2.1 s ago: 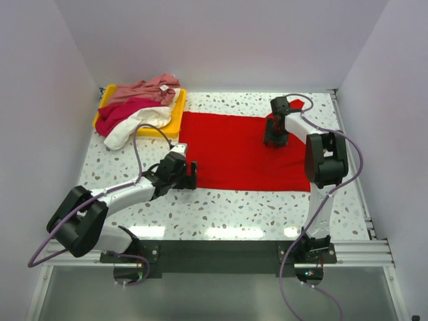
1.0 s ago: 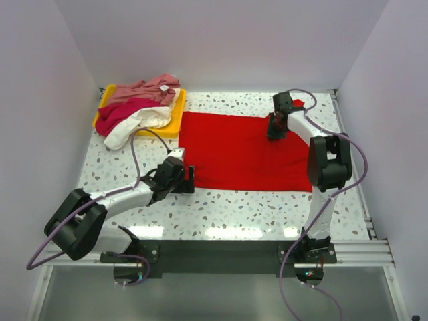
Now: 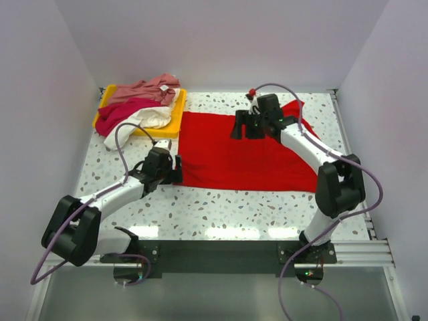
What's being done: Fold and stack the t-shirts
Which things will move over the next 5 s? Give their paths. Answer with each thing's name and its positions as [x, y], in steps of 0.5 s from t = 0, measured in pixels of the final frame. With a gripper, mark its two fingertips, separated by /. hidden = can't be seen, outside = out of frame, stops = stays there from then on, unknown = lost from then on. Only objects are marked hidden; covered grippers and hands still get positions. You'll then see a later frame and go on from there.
robot's left gripper: [163, 176]/[182, 175] [168, 175]/[182, 175] [174, 172]/[179, 172] [177, 173]/[177, 173] [176, 174]/[176, 174] [174, 177]/[174, 177] [167, 180]/[172, 180] [164, 164]/[179, 163] [183, 169]/[197, 170] stops
robot's right gripper: [231, 137]/[245, 136] [204, 160]/[215, 157] [198, 166]/[207, 161] [195, 164]/[202, 159] [198, 166]/[200, 165] [198, 164]/[198, 164] [197, 164]/[200, 162] [217, 156]/[232, 151] [266, 158]/[281, 164] [279, 156]/[294, 165] [300, 158]/[319, 169]

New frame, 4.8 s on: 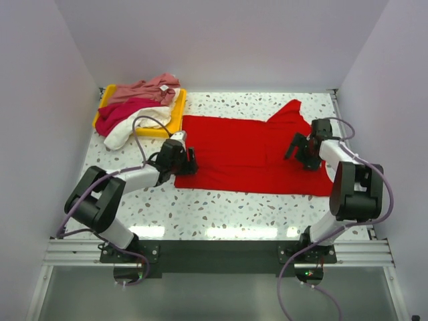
robot's left gripper: [184, 167]/[197, 167] [179, 169]/[195, 169] [175, 171]/[191, 170] [176, 175]/[192, 174] [183, 177]/[198, 176] [181, 178]/[197, 177] [178, 181]/[194, 179] [178, 181]/[193, 180] [177, 182]/[193, 180] [176, 181]/[192, 180] [174, 179]/[190, 179]
robot's right gripper: [286, 159]/[303, 167] [313, 172]/[330, 188] [315, 180]/[328, 199] [322, 178]/[334, 193] [324, 182]/[332, 192] [328, 189]/[328, 189] [329, 188]/[332, 192] [322, 189]/[328, 195] [324, 195]/[325, 196] [329, 196]/[329, 196] [329, 190]/[335, 196]

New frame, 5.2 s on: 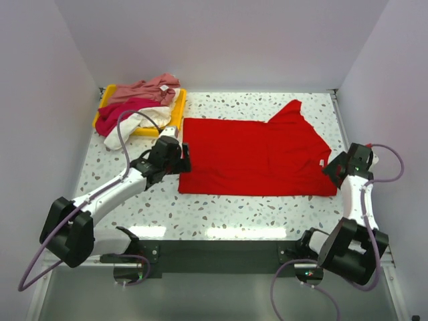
red t-shirt: [257, 155] [257, 155] [257, 155] [258, 160] [261, 169] [261, 176] [259, 178] [259, 178] [259, 181] [259, 184] [259, 188]
robot's left gripper: [171, 165]/[190, 164] [189, 163]/[207, 164] [190, 168]/[207, 169] [191, 173]/[207, 173] [192, 182]/[208, 182] [191, 192]/[208, 192] [189, 174]/[208, 174] [188, 176]/[206, 177] [182, 186]/[202, 187] [174, 152]/[190, 150] [176, 146]/[190, 145]
robot's right gripper: [327, 174]/[340, 187] [292, 151]/[308, 159] [284, 166]/[298, 172] [285, 171]/[301, 180] [287, 182]/[305, 192] [287, 186]/[305, 198] [281, 169]/[298, 178] [281, 170]/[297, 180] [284, 181]/[302, 191] [284, 174]/[303, 183] [281, 175]/[300, 184]

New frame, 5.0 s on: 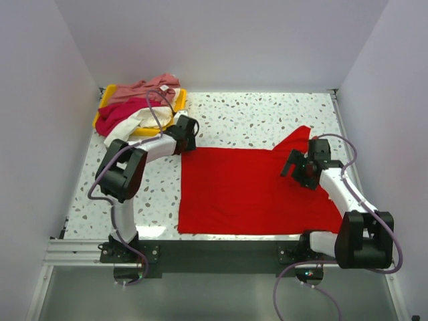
robot's left gripper: [176, 147]/[189, 146] [182, 145]/[186, 145] [184, 146]/[184, 146] stops
robot's right gripper: [281, 175]/[299, 184] [281, 174]/[300, 183] [289, 138]/[306, 146] [293, 136]/[304, 141] [294, 140]/[303, 145] [296, 147]/[305, 152] [299, 149]/[305, 152] [302, 150]/[302, 150] [306, 144]/[306, 144] [305, 146]/[305, 146] [302, 147]/[303, 147]

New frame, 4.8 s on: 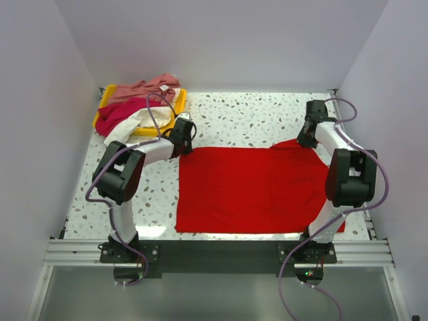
red t-shirt: [259, 189] [259, 189] [259, 189] [259, 189] [259, 189] [259, 190] [259, 193] [259, 195] [259, 198] [258, 201] [258, 202]
robot's left gripper: [186, 149]/[186, 149] [186, 149]/[186, 149] [186, 149]/[186, 149] [186, 149]/[186, 149] [186, 149]/[186, 149] [185, 150]/[185, 150] [183, 154]/[183, 154] [180, 154]/[180, 154] [178, 161]/[178, 161] [177, 170]/[177, 170] [178, 179]/[178, 179]
robot's right gripper: [303, 146]/[303, 146] [302, 147]/[303, 147] [301, 147]/[301, 147] [303, 145]/[303, 145] [305, 141]/[305, 141] [307, 147]/[307, 147] [307, 159]/[307, 159] [308, 167]/[308, 167] [308, 175]/[308, 175] [311, 183]/[311, 183] [315, 186]/[315, 186]

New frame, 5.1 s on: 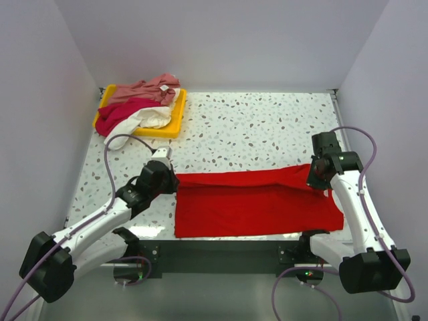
red t-shirt: [258, 203] [257, 205] [257, 205] [257, 205] [249, 202] [235, 195] [221, 189] [218, 187] stops
robot's left gripper: [178, 181]/[178, 181] [175, 187]/[175, 187] [169, 190]/[183, 190] [181, 188]/[195, 188] [182, 188]/[196, 186] [170, 173]/[183, 169] [146, 168]/[161, 164] [145, 158]/[161, 154] stops
robot's right gripper: [315, 187]/[315, 187] [316, 189]/[316, 189] [311, 189]/[323, 192] [299, 179]/[311, 182] [282, 181]/[293, 183] [263, 188]/[273, 189] [237, 175]/[248, 175] [257, 182]/[273, 183] [263, 192]/[276, 193] [264, 194]/[268, 194] [267, 193]/[267, 193]

